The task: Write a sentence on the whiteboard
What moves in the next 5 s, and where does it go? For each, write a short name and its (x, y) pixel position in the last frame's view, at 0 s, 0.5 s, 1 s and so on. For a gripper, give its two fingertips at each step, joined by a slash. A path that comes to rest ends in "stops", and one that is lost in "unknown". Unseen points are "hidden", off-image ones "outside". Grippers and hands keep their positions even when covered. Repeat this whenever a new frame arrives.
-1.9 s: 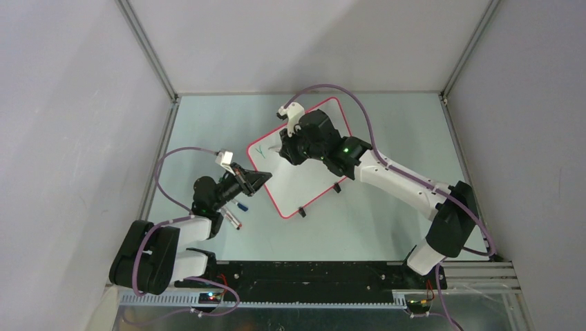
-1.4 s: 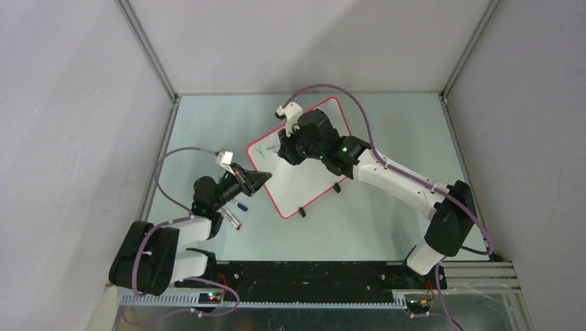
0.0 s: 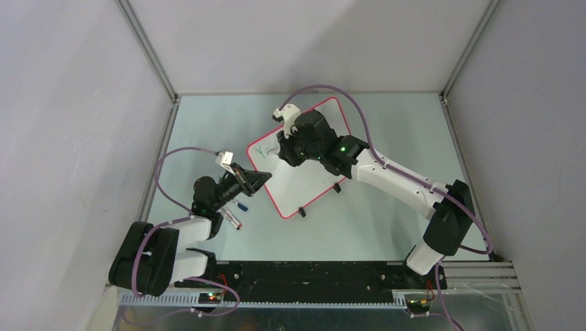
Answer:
white marker pen: (280, 155) (280, 154) (279, 151) (279, 151) (280, 151) (285, 148) (290, 145) (285, 148) stops
robot's right gripper: (281, 154)/(282, 153) (281, 153)/(282, 152) (280, 152)/(282, 151) (280, 152)/(282, 151) (280, 152)/(282, 151) (289, 146)/(290, 145) (291, 145)/(292, 144) (285, 149)/(287, 148) stops

